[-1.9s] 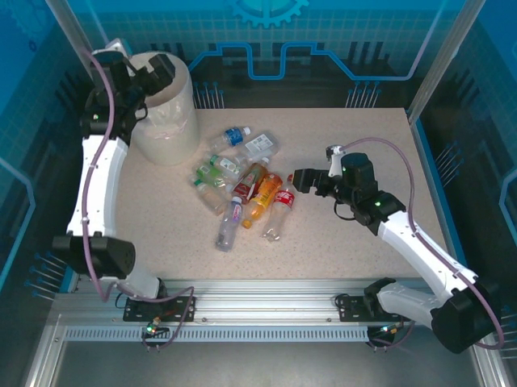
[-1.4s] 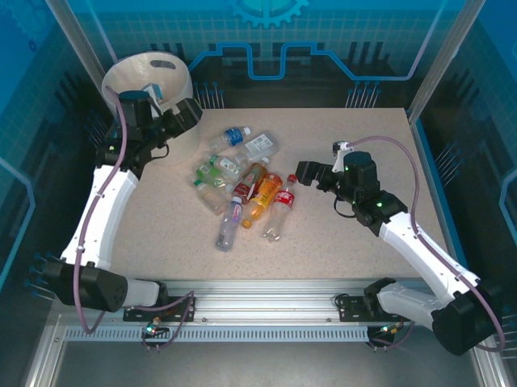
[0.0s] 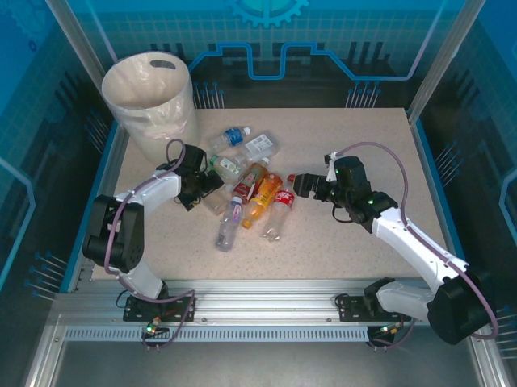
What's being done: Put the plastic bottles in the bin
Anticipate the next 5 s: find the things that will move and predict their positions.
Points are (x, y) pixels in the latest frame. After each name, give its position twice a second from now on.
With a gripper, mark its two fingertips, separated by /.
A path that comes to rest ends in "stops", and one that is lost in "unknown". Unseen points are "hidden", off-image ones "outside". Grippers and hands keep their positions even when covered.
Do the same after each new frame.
clear bottle with green neck band: (211, 198) (209, 199) (199, 177) (183, 140) (171, 80) (153, 54) (150, 64) hidden hidden hidden hidden
left gripper: (218, 191)/(205, 181) (216, 193)/(203, 194) (207, 172)/(194, 179) (193, 137)/(179, 145) (185, 78)/(169, 85) (167, 49)/(153, 60) (163, 53)/(149, 68) (164, 53)/(148, 75) (163, 49)/(148, 73) (178, 53)/(163, 67) (195, 89)/(181, 92)
right gripper: (295, 185)/(308, 182) (295, 186)/(308, 183) (295, 183)/(312, 178) (294, 177)/(319, 169) (295, 173)/(322, 165) (296, 173)/(323, 165) (297, 174)/(325, 167) (297, 175)/(325, 168) (296, 181)/(316, 178) (286, 199)/(302, 196) (267, 213)/(290, 212)

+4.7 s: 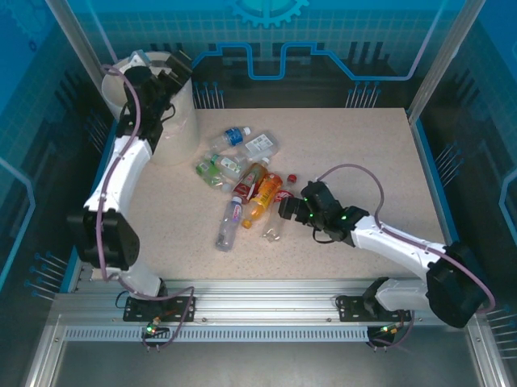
Coca-Cola bottle with red cap: (280, 209) (280, 209) (280, 209) (286, 209) (290, 206) (299, 188) (296, 168) (282, 158) (272, 158) (267, 158) (245, 146)
left gripper: (189, 56)/(174, 65) (199, 110)/(187, 110) (200, 128)/(188, 128) (206, 131)/(194, 130) (220, 137)/(207, 133) (246, 145)/(231, 138) (271, 154)/(251, 148) (281, 156)/(272, 152) (278, 157)/(286, 153) (274, 154)/(280, 150) (255, 139)/(252, 139)
right gripper: (279, 208)/(296, 205) (259, 217)/(285, 216) (259, 218)/(289, 220) (271, 223)/(295, 222) (278, 222)/(300, 220) (288, 211)/(309, 208) (286, 198)/(308, 191) (276, 193)/(296, 183) (268, 193)/(284, 183) (269, 192)/(289, 180) (278, 187)/(304, 176)

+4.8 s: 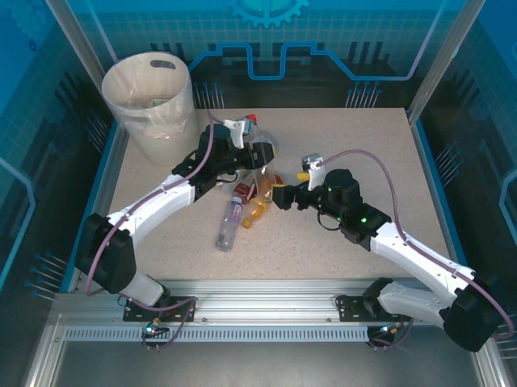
Coca-Cola bottle with red cap: (261, 159) (221, 127) (179, 84) (153, 52) (144, 64) (155, 77) (161, 98) hidden (163, 103) stops
left gripper: (270, 152)/(272, 148) (232, 120)/(222, 125) (190, 70)/(174, 84) (162, 31)/(149, 52) (152, 44)/(139, 63) (152, 47)/(135, 76) (151, 45)/(133, 74) (180, 49)/(163, 68) (243, 113)/(228, 120) (253, 185)/(235, 183) (249, 208)/(228, 204)
right gripper: (274, 189)/(298, 176) (285, 185)/(312, 176) (293, 181)/(324, 176) (294, 181)/(325, 177) (291, 183)/(321, 176) (290, 182)/(320, 174) (289, 182)/(319, 175) (289, 182)/(318, 175) (290, 186)/(312, 181) (291, 190)/(309, 186) (292, 192)/(310, 188)

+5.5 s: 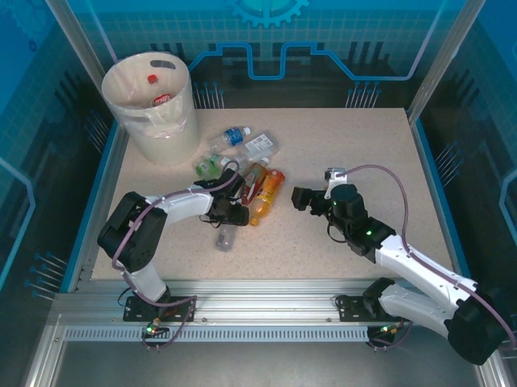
bluish bottle with pink label: (229, 225) (227, 227) (222, 194) (211, 145) (179, 90) (150, 61) (156, 71) (170, 88) (173, 92) stops
left gripper: (246, 220)/(221, 216) (238, 220)/(219, 218) (232, 185)/(214, 188) (217, 133)/(201, 144) (185, 77)/(169, 90) (156, 46)/(141, 63) (159, 45)/(142, 63) (170, 50)/(150, 68) (181, 75)/(163, 87) (193, 105)/(178, 110) (204, 135)/(192, 133)
right gripper: (293, 195)/(313, 189) (285, 199)/(313, 188) (283, 193)/(311, 183) (281, 186)/(308, 177) (280, 183)/(306, 174) (281, 183)/(307, 176) (279, 185)/(303, 179) (277, 186)/(297, 182) (271, 192)/(291, 190) (263, 200)/(285, 200) (256, 207)/(279, 209)

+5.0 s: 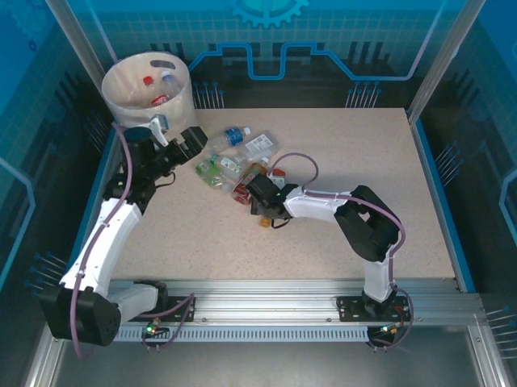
orange bottle: (271, 196) (284, 189) (287, 175) (276, 168) (267, 167) (260, 164) hidden hidden hidden (134, 92) (140, 103)
left gripper: (204, 135)/(192, 133) (234, 144)/(221, 139) (263, 147)/(247, 143) (274, 149)/(271, 149) (271, 150)/(277, 150) (265, 148)/(270, 146) (225, 110)/(206, 111) (184, 72)/(143, 77) (158, 67)/(123, 72) (132, 62)/(103, 68) (141, 61)/(102, 63)
right gripper: (256, 207)/(279, 209) (271, 203)/(293, 201) (277, 192)/(298, 186) (271, 188)/(290, 178) (264, 190)/(284, 177) (266, 188)/(287, 173) (281, 185)/(307, 174) (296, 181)/(326, 176) (296, 183)/(326, 177) stops

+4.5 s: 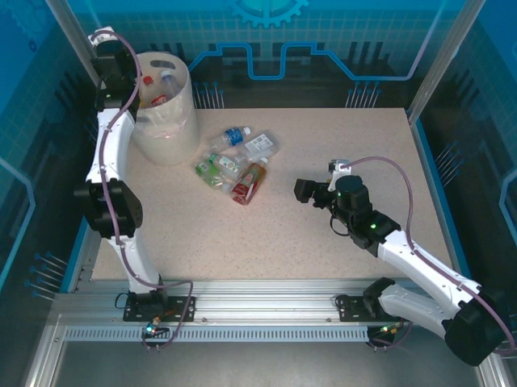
orange bottle: (134, 92) (140, 103) hidden (141, 105) stops
tea bottle with red and gold label: (250, 182) (250, 182) (250, 182) (250, 182) (250, 182) (252, 182) (258, 182) (263, 182) (267, 182) (269, 176) (260, 163)
left gripper: (132, 62)/(103, 68) (141, 61)/(102, 63) (171, 61)/(152, 62) (224, 91)/(210, 93) (255, 138)/(241, 136) (269, 167)/(250, 163) (278, 179)/(251, 175) (275, 189)/(253, 179) (278, 187)/(257, 180) (279, 183)/(258, 176) (270, 169)/(250, 165)
right gripper: (296, 185)/(326, 179) (297, 185)/(323, 180) (296, 185)/(314, 182) (295, 186)/(311, 185) (293, 187)/(309, 185) (291, 190)/(306, 187) (289, 191)/(305, 188) (291, 191)/(306, 189) (292, 190)/(308, 188) (292, 191)/(307, 188) (279, 194)/(295, 191)

